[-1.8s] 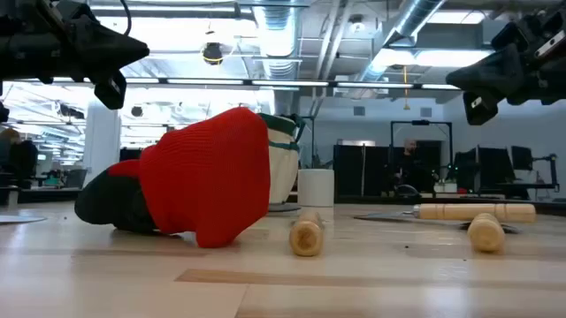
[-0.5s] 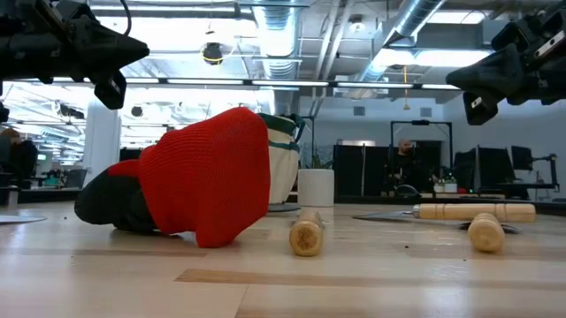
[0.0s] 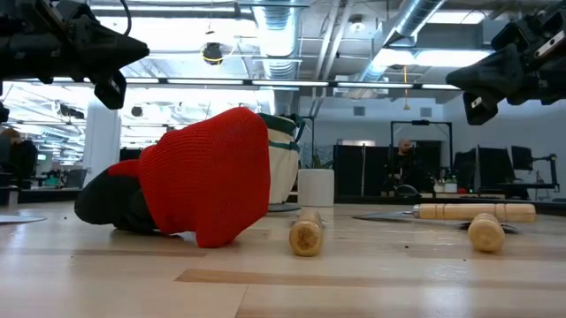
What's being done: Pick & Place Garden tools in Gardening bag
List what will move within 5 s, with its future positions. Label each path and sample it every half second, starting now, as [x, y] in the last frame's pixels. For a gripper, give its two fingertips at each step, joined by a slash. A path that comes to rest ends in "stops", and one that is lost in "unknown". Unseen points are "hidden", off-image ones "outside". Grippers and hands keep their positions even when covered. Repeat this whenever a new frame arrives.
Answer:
robot's left gripper: [148, 51]/[147, 49] [148, 44]/[146, 42] [142, 12]/[141, 9] outside outside outside outside [150, 9]/[147, 0] outside outside outside
robot's right gripper: [445, 82]/[445, 82] [438, 86]/[438, 86] [433, 91]/[433, 91] [432, 84]/[432, 84] [433, 63]/[433, 65] [409, 38]/[414, 63] [415, 122]/[423, 136] [321, 80]/[317, 97] [242, 62]/[254, 100] outside outside

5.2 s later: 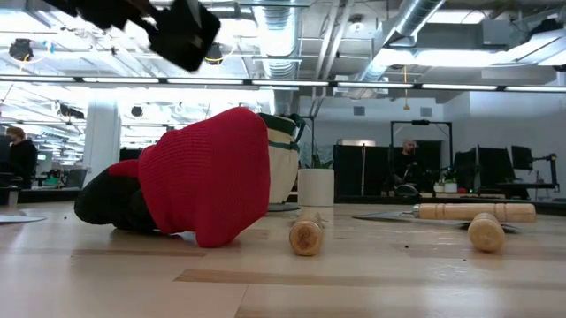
red and black gardening glove: [181, 180] [181, 180] [184, 177] [199, 54] [219, 27] [241, 62] [250, 83] [249, 96] [248, 105] [247, 110] [245, 96]
robot's left gripper: [199, 34]/outside [222, 150]/[159, 134] [196, 225]/[142, 230] [225, 15]/[223, 10] [244, 43]/[245, 40] [260, 73]/[259, 73] [253, 116]/[251, 118] [255, 118]/[251, 121] [259, 116]/[247, 125] [254, 102]/[241, 114] [246, 89]/[233, 99]

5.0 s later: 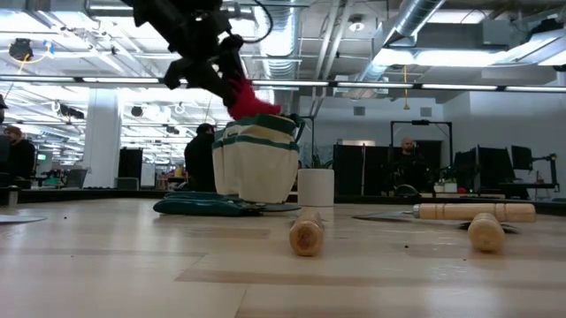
red and black gardening glove: [245, 96] [244, 113] [244, 113] [246, 114] [249, 115] hidden hidden hidden hidden hidden hidden
robot's left gripper: [246, 89]/[233, 99] [248, 102]/[234, 113] [247, 100]/[236, 111] [253, 93]/[244, 104] [259, 88]/[250, 98] [250, 68]/[248, 75] [161, 40]/[163, 10] [102, 99]/[117, 72] outside/[15, 91] outside outside
robot's right gripper: outside outside outside outside outside outside outside/[363, 8] outside/[370, 17] outside/[374, 12] outside/[376, 3] outside

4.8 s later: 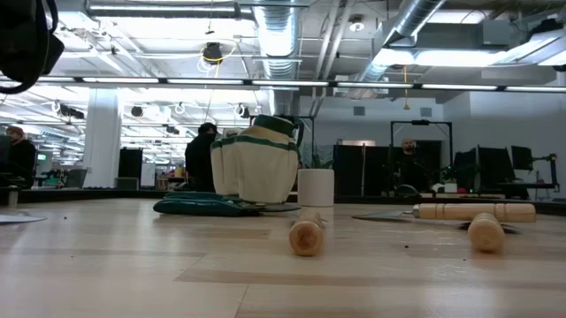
wooden-handled trowel: [14, 219] [14, 219] [16, 219] [13, 171] [111, 39] hidden hidden hidden hidden hidden hidden

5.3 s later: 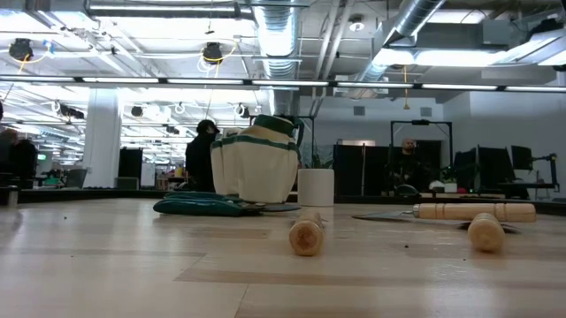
wooden-handled trowel: hidden hidden hidden hidden hidden hidden hidden [241, 12] [233, 42] [223, 79] [222, 104]
robot's left gripper: outside outside outside outside outside outside outside outside [226, 33]/[228, 31] [218, 59]/[220, 56] [226, 73]/[228, 71]

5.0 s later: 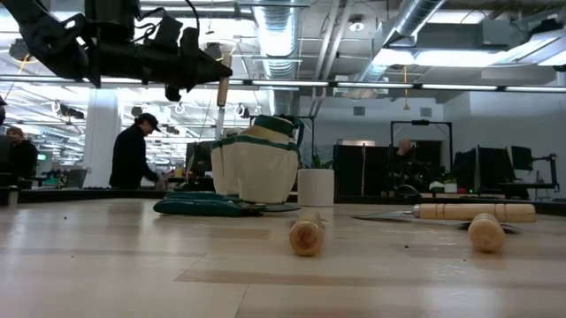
wooden-handled trowel: [222, 105] [223, 117] [220, 120] [215, 125] [214, 134] [213, 143] stops
robot's left gripper: [227, 74]/[228, 72] [233, 87]/[234, 86] [217, 92]/[219, 90] [219, 94]/[221, 92] [224, 112]/[226, 110] [224, 116]/[227, 113] [224, 95]/[228, 91] [213, 67]/[216, 56] [210, 20]/outside outside [71, 28]/[67, 19]
robot's right gripper: outside outside outside outside outside outside outside outside outside [263, 9]/[263, 27] [192, 82]/[198, 96]

